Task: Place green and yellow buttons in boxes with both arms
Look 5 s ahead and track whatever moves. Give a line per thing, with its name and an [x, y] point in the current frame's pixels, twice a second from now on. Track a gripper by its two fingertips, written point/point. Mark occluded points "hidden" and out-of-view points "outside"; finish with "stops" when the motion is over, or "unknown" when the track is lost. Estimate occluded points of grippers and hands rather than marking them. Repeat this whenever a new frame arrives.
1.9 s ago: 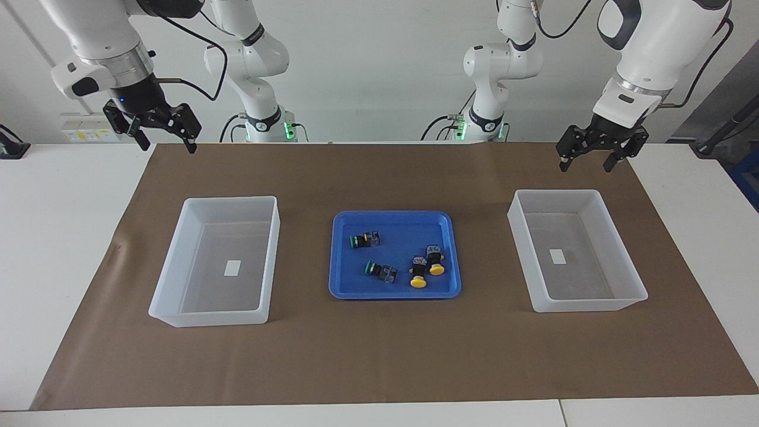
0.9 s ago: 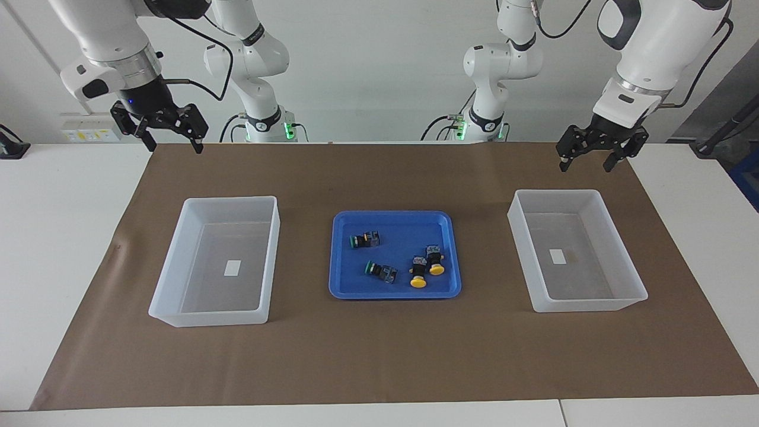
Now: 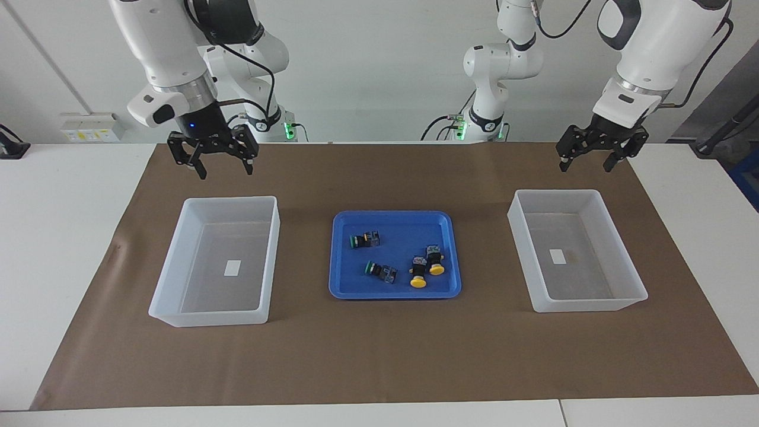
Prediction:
green push button: [381, 270] [381, 270] [381, 270] [381, 270] [381, 271] [382, 271] [379, 263] [317, 233] [229, 247] [221, 264] [218, 274]
robot's right gripper: [209, 178]/[252, 174] [282, 220]/[320, 210] [341, 246]/[372, 230] [376, 267]/[400, 248] [377, 272]/[396, 256] [382, 276]/[392, 266] [380, 270]/[388, 263] [303, 232]/[316, 227] [221, 248]/[235, 244] [213, 265]/[226, 262] [203, 276]/[225, 271]

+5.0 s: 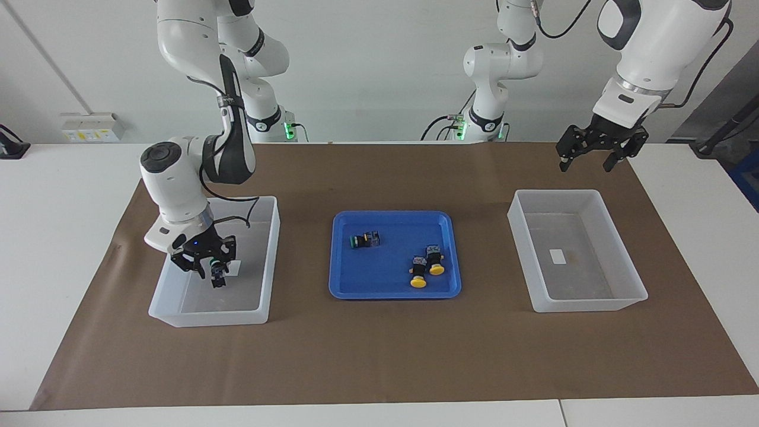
green push button: [364, 240] [364, 240] [364, 240] [364, 240] [364, 240] [364, 240] [364, 240] [369, 240] [350, 238] [270, 236] [233, 245]
robot's left gripper: [566, 168]/[607, 168] [566, 168]/[607, 168] [566, 168]/[607, 168] [566, 168]/[607, 168] [566, 168]/[607, 168] [565, 168]/[606, 168] [525, 184]/[565, 185] [459, 228]/[493, 230] [440, 248]/[470, 251] [427, 261]/[453, 263] [422, 258]/[441, 259]
robot's right gripper: [205, 276]/[225, 271] [208, 262]/[247, 259] [283, 239]/[316, 246] [350, 228]/[375, 243] [367, 235]/[390, 251] [363, 229]/[386, 246] [361, 228]/[384, 245] [366, 237]/[377, 245] [357, 238]/[365, 244] [267, 230]/[278, 232] [223, 245]/[234, 246]

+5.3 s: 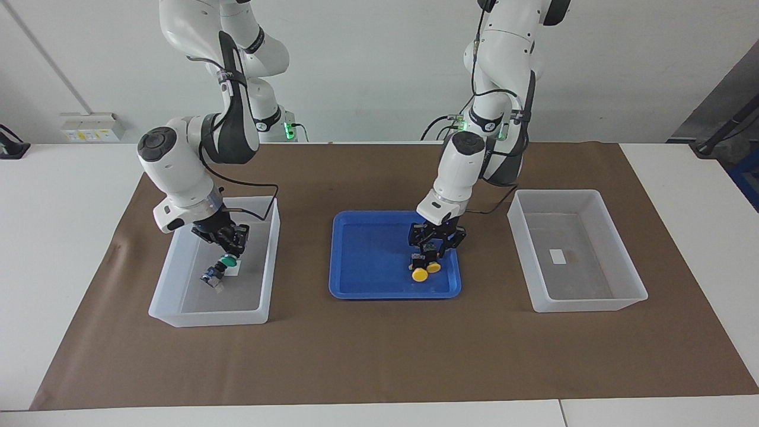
yellow push button: [419, 268] [417, 253] stops
yellow push button: [433, 257] [435, 255] [440, 255] [489, 250] [578, 258] [612, 263] [587, 270] stops
robot's left gripper: [422, 256]/[440, 257] [425, 251]/[445, 251] [432, 247]/[445, 247] [465, 231]/[479, 230] [584, 250]/[600, 248] [594, 254]/[609, 253] [578, 261]/[592, 260] [574, 256]/[609, 253] [523, 243]/[562, 244] [435, 250]/[470, 251] [406, 260]/[439, 262]
robot's right gripper: [229, 250]/[240, 251] [220, 248]/[249, 251] [189, 234]/[227, 236] [157, 168]/[198, 172] [147, 139]/[188, 144] [147, 143]/[191, 145] stops

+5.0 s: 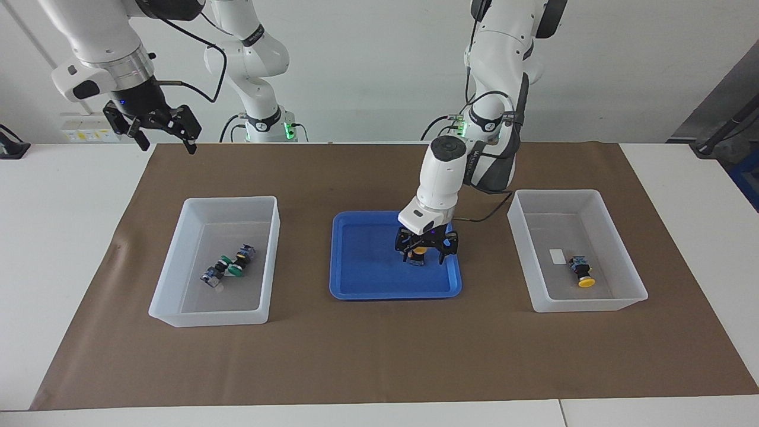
yellow push button: [417, 253] [417, 253] [427, 247] [482, 230] [551, 233] [564, 243] [563, 252] [558, 253] [556, 259] [555, 264] [555, 266]
robot's left gripper: [406, 261]/[439, 263] [402, 260]/[433, 262] [406, 260]/[423, 261] [476, 236]/[494, 235] [543, 241]/[561, 238] [553, 246]/[570, 244] [555, 255]/[572, 253] [546, 255]/[563, 255] [549, 255]/[581, 253] [578, 233]/[615, 231] [588, 192]/[630, 190]

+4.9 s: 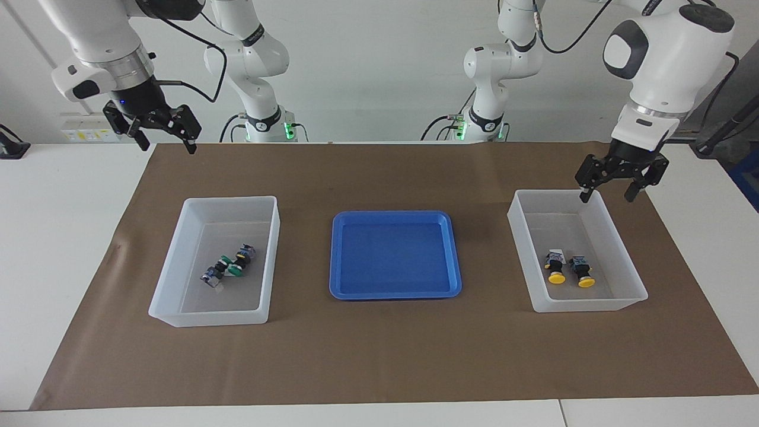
robot's left gripper: [587, 201]/[629, 200] [582, 167]/[624, 166] [585, 160]/[627, 161] [586, 156]/[628, 158] [589, 152]/[629, 154] [585, 150]/[626, 152] stops

